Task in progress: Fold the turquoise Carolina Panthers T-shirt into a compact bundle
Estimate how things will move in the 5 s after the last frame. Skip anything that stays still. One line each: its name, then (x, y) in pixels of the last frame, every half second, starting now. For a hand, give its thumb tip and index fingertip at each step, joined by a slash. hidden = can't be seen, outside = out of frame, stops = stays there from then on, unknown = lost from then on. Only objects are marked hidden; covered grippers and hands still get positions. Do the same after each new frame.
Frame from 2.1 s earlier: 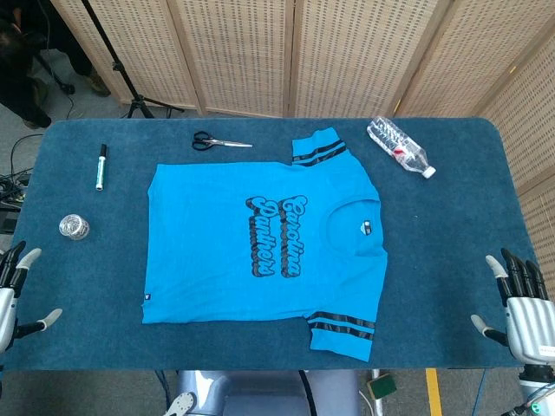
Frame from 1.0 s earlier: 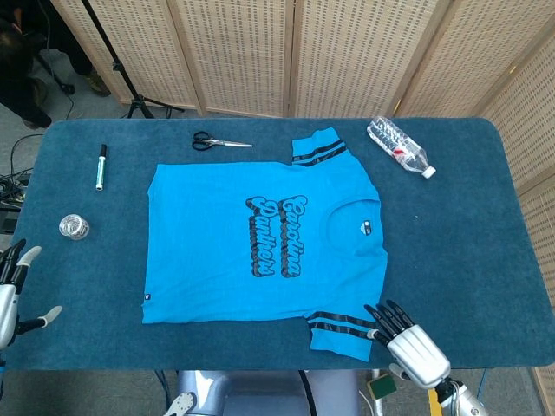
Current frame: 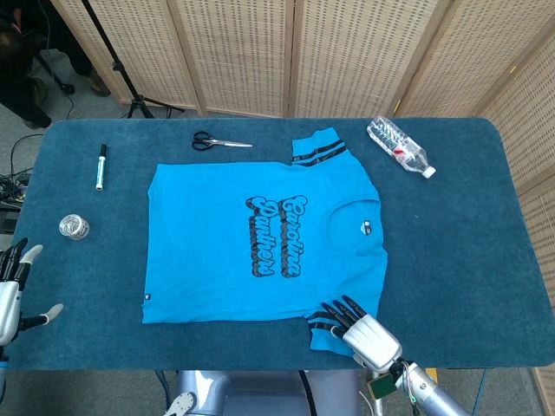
left robot hand: (62, 306)/(42, 246) (62, 306)/(41, 246) (60, 305)/(40, 245) (66, 307)/(49, 248) (92, 317)/(92, 258) (117, 332)/(128, 277) (124, 337)/(136, 282) (131, 339)/(143, 285) (139, 335)/(152, 293) (145, 326)/(156, 295) (147, 326)/(155, 299)
right robot hand: (355, 356)/(333, 333) (348, 355)/(330, 339) (341, 349)/(330, 341) (339, 344)/(331, 339) (341, 335)/(332, 330) (346, 335)/(339, 330) (352, 335)/(345, 331) stops

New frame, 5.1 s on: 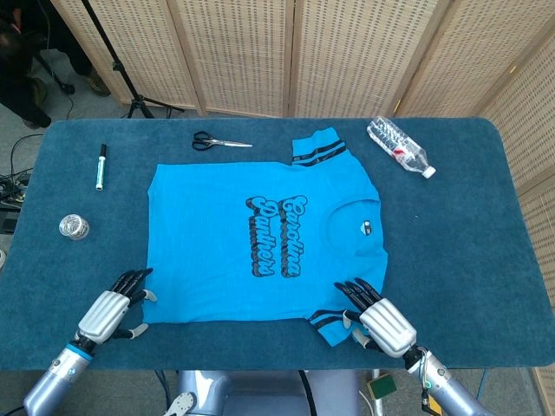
turquoise Carolina Panthers T-shirt: (270, 241) (270, 241) (270, 241) (270, 241) (270, 241) (269, 246) (268, 259) (268, 272) (268, 281) (268, 287) (268, 291)
left robot hand: (147, 326)/(155, 300) (149, 325)/(157, 303) (150, 321)/(156, 306) (149, 318)/(153, 310) (148, 319)/(151, 312) (146, 327)/(149, 320) (142, 345)/(146, 339) (140, 362)/(144, 356) (139, 372)/(143, 366) (141, 380)/(145, 375) (143, 387)/(147, 381)
right robot hand: (354, 332)/(347, 328) (354, 331)/(347, 327) (354, 331)/(347, 327) (353, 331)/(346, 327) (354, 336)/(346, 332) (356, 350)/(348, 345) (357, 372)/(348, 367) (357, 391)/(348, 386) (359, 404)/(349, 400) (362, 411)/(352, 408) (366, 414)/(356, 413)

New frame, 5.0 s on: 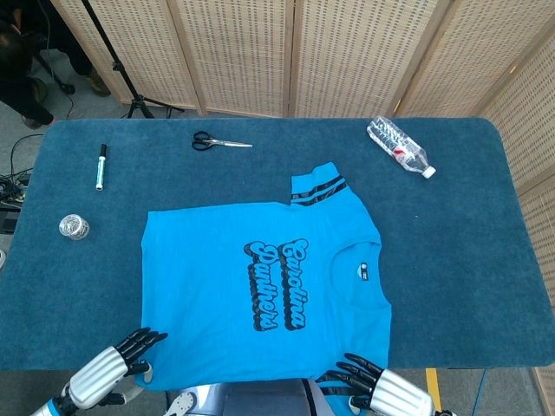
turquoise Carolina Panthers T-shirt: (268, 291) (268, 291) (268, 283) (268, 274) (267, 257) (267, 250) (267, 244) (267, 239) stops
left robot hand: (143, 387)/(147, 381) (142, 380)/(145, 374) (140, 354)/(144, 347) (139, 322)/(143, 315) (144, 282)/(147, 275) (147, 250)/(151, 242) (152, 230)/(154, 222) (148, 218)/(151, 211) (148, 212)/(150, 205) (145, 210)/(145, 186) (140, 209)/(138, 168)
right robot hand: (366, 414)/(356, 413) (365, 409)/(356, 405) (361, 373)/(352, 369) (356, 330)/(348, 326) (349, 278)/(342, 274) (336, 242)/(329, 237) (326, 208)/(319, 203) (331, 192)/(325, 186) (333, 189)/(328, 184) (333, 187)/(328, 182) (332, 187)/(327, 177)

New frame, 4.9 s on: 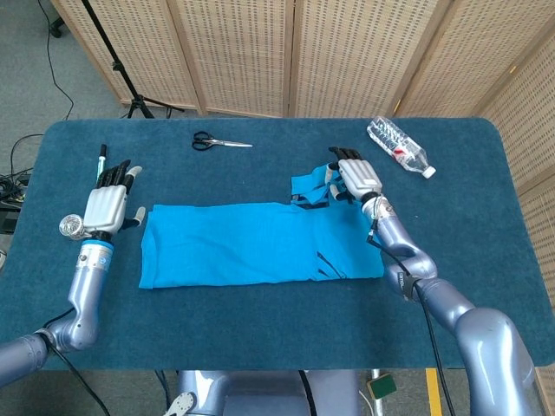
left robot hand: (142, 209)/(140, 168) (131, 211)/(128, 169) (130, 212)/(127, 172) (129, 236)/(132, 194) (126, 262)/(131, 221) (133, 282)/(141, 243) (139, 289)/(148, 251) (141, 289)/(150, 252) (146, 291)/(156, 253) (150, 289)/(161, 254) (151, 287)/(161, 261)
right robot hand: (332, 186)/(327, 181) (332, 187)/(327, 159) (337, 181)/(334, 131) (363, 200)/(360, 145) (415, 243)/(418, 185) (452, 282)/(464, 223) (460, 295)/(477, 235) (462, 295)/(478, 234) stops

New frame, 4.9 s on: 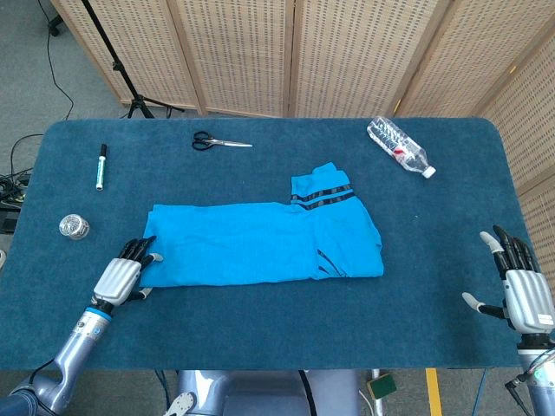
turquoise Carolina Panthers T-shirt: (267, 237) (267, 237) (266, 237) (257, 238) (238, 240) (216, 242) (193, 245) (189, 245) (210, 246) (227, 245) (236, 246)
left robot hand: (151, 288)/(161, 259) (153, 285)/(160, 270) (148, 283)/(154, 269) (133, 279)/(139, 265) (106, 273)/(112, 260) (80, 268)/(86, 254) (55, 265)/(61, 252) (58, 261)/(64, 247) (112, 248)/(121, 233) (182, 245)/(194, 233) (249, 256)/(260, 247)
right robot hand: (464, 294)/(481, 232) (464, 294)/(481, 232) (464, 294)/(480, 232) (462, 294)/(479, 233) (460, 295)/(477, 234) (460, 296)/(476, 234) (460, 296)/(477, 234) (461, 295)/(478, 234) (463, 295)/(481, 233) (466, 294)/(486, 232) (471, 292)/(493, 231)

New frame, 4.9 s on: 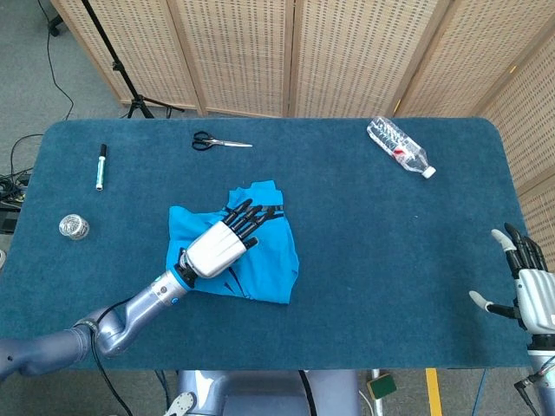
left robot hand: (245, 251)/(257, 242) (261, 276)/(271, 268) (277, 290)/(287, 283) (268, 275)/(295, 243) (254, 258)/(287, 217) (240, 253)/(268, 211) (230, 260)/(255, 219) (237, 260)/(259, 230) (244, 256)/(255, 239) (244, 253)/(253, 242) (246, 246)/(254, 236)

